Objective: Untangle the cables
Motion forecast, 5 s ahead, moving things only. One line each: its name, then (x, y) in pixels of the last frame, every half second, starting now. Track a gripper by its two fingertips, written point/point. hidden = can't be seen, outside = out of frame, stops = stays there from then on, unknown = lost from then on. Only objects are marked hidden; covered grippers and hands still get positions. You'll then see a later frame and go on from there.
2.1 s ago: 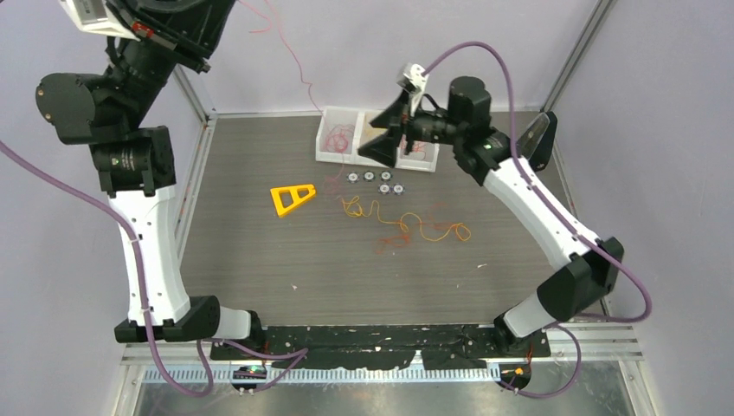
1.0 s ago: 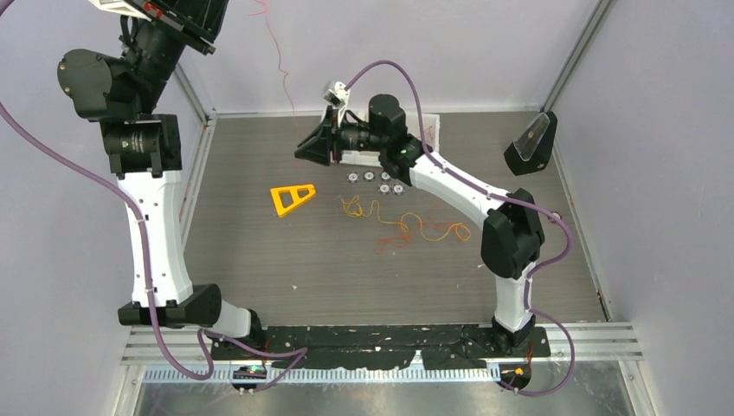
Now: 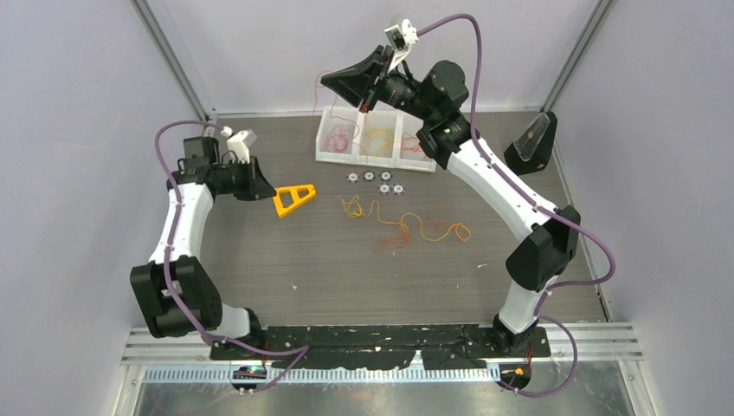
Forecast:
pink cable: (325, 115) (330, 140) (330, 141) (332, 121) (338, 108) (334, 90) (338, 104) (341, 126) (338, 134) stops
robot's left gripper: (275, 192)/(276, 192) (257, 108)/(280, 130) (313, 108)/(332, 133) (334, 114)/(335, 116) (322, 84)/(322, 85) (328, 62)/(329, 63) (322, 76)/(323, 76) (330, 92)/(332, 93) (311, 101)/(312, 102) (338, 105)/(342, 108) (323, 91)/(347, 111)
robot's right gripper: (322, 80)/(322, 79) (321, 102)/(321, 101) (320, 103)/(320, 102) (325, 85)/(325, 84) (371, 107)/(371, 107) (334, 143)/(343, 132) (406, 156)/(425, 149) (413, 157)/(433, 149) (417, 155)/(436, 148) (417, 155)/(436, 148) (419, 168)/(436, 159)

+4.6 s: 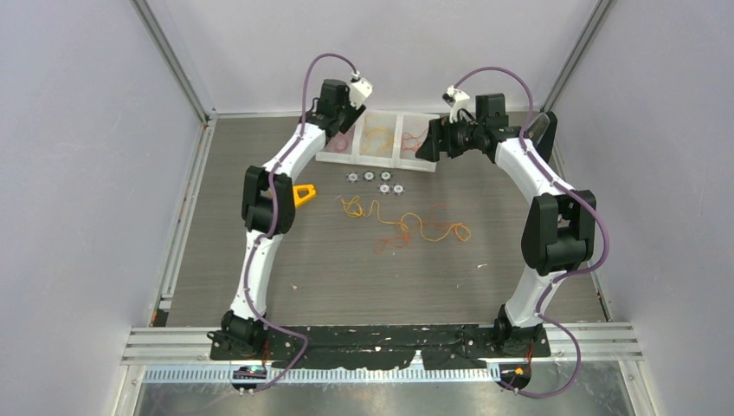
yellow cable: (404, 221) (404, 221) (404, 221) (404, 219) (393, 192) (386, 178) (386, 173) (389, 171) (389, 171) (396, 155) (417, 117)
red-orange cable: (412, 231) (412, 231) (412, 231) (413, 231) (408, 231) (402, 229) (401, 229) (401, 229) (401, 228) (402, 229) (402, 244)
robot's left gripper: (333, 108)/(346, 119) (316, 80)/(342, 103) (318, 135)/(340, 155) (276, 118)/(303, 133) (305, 112)/(328, 136) (354, 141)/(356, 145) (336, 154)/(346, 180) (351, 147)/(361, 179) (364, 182)/(364, 184) (365, 167)/(366, 170) (366, 151)/(381, 194)
robot's right gripper: (417, 156)/(436, 148) (420, 181)/(436, 171) (376, 212)/(387, 194) (372, 205)/(372, 205) (377, 138)/(377, 137) (380, 143)/(380, 142) (391, 128)/(392, 127) (391, 134)/(391, 133) (398, 125)/(398, 125) (407, 85)/(408, 84) (462, 3)/(463, 2)

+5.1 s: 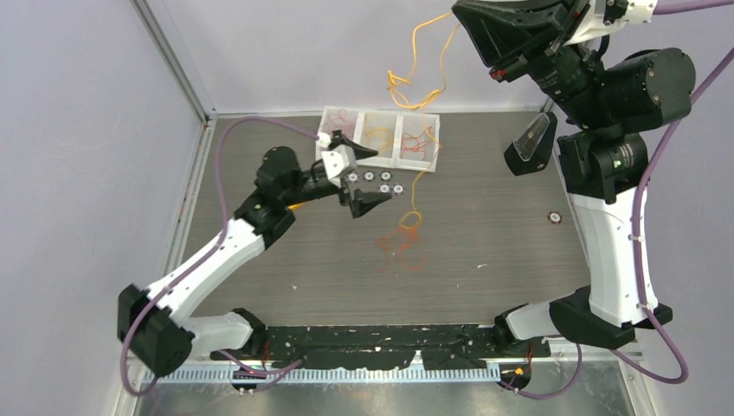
yellow cable: (421, 110) (418, 93) (414, 87) (416, 89) (417, 97) (406, 97) (409, 101) (402, 146) (395, 191) (383, 185) (373, 190)
robot's left gripper: (379, 155)/(393, 195) (408, 196)/(414, 228) (428, 183)/(433, 199) (374, 234)/(380, 243) (378, 193)/(390, 225) (413, 186)/(424, 208) (403, 211)/(408, 220) (417, 198)/(418, 199) (379, 209)/(379, 210) (378, 165)/(378, 166) (379, 158)/(382, 164)
robot's right gripper: (458, 1)/(459, 0) (440, 1)/outside (429, 1)/outside outside (428, 6)/(429, 5) (427, 4)/(428, 3) (426, 10)/(427, 9) (428, 18)/(429, 17) (417, 118)/(417, 117) (397, 140)/(397, 140) (384, 148)/(385, 148)

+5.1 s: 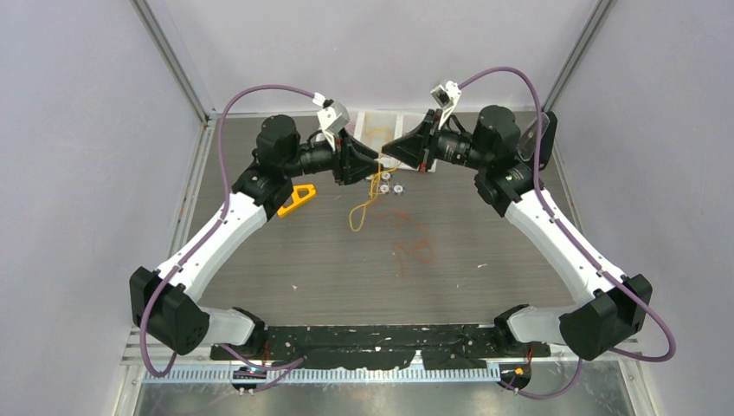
yellow cable: (372, 191) (377, 190) (379, 155) (379, 133) stops
robot's left gripper: (379, 156)/(384, 166) (386, 160)/(386, 162) (373, 108)/(375, 109) (356, 100)/(358, 101) (374, 107)/(376, 107) (380, 106)/(382, 106) (368, 110)/(375, 110) (353, 117)/(383, 120) (315, 102)/(348, 105) (291, 131)/(323, 132) (282, 138)/(313, 136)
robot's right gripper: (383, 149)/(384, 148) (380, 150)/(380, 150) (406, 130)/(427, 117) (428, 128)/(455, 119) (435, 128)/(462, 120) (438, 129)/(466, 122) (438, 130)/(465, 123) (440, 156)/(465, 143) (416, 190)/(434, 175) (366, 126)/(383, 111) (355, 115)/(373, 104)

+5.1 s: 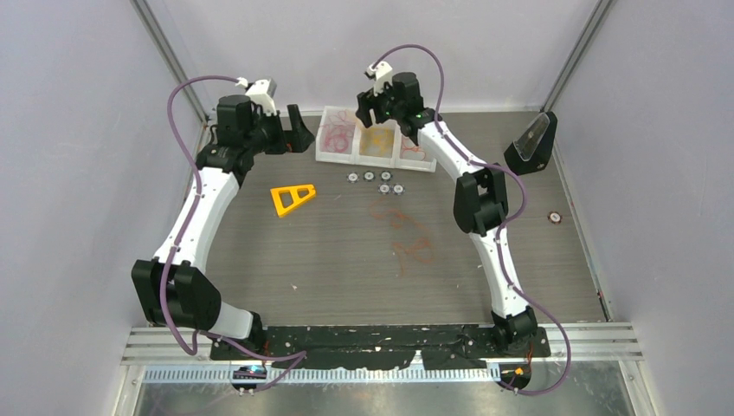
red-orange cable: (404, 234) (404, 234) (404, 234) (404, 234) (404, 234) (404, 234) (404, 234) (404, 234) (404, 234) (402, 228) (406, 208)
robot's right gripper: (356, 115)/(374, 103) (354, 123)/(373, 119) (354, 128)/(372, 126) (363, 124)/(364, 124) (378, 129)/(378, 129) (370, 136)/(371, 136) (365, 142)/(386, 138) (394, 190)/(406, 165) (427, 247)/(427, 225) (412, 232)/(412, 224) (412, 215)/(412, 215)

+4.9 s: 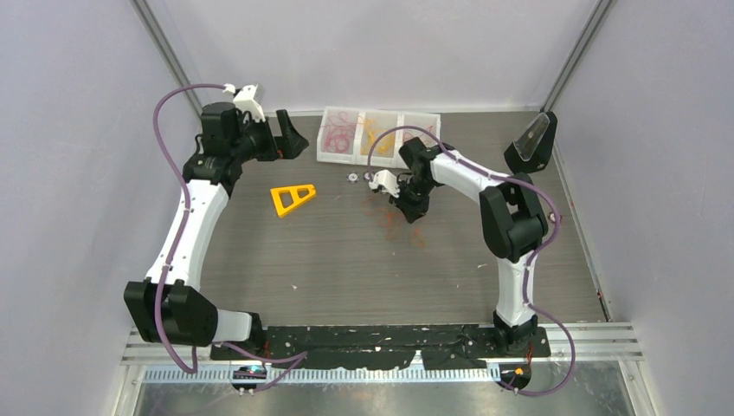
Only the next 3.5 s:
red-orange cable: (400, 219) (420, 182) (419, 137) (423, 133) (423, 135) (419, 139) (420, 141) (422, 145)
robot's right gripper: (410, 220)/(410, 220) (431, 171)/(431, 170) (438, 117)/(439, 116) (444, 113)/(444, 112) (429, 118)/(430, 118) (413, 120)/(414, 119) (414, 130)/(415, 130) (409, 125)/(430, 119)

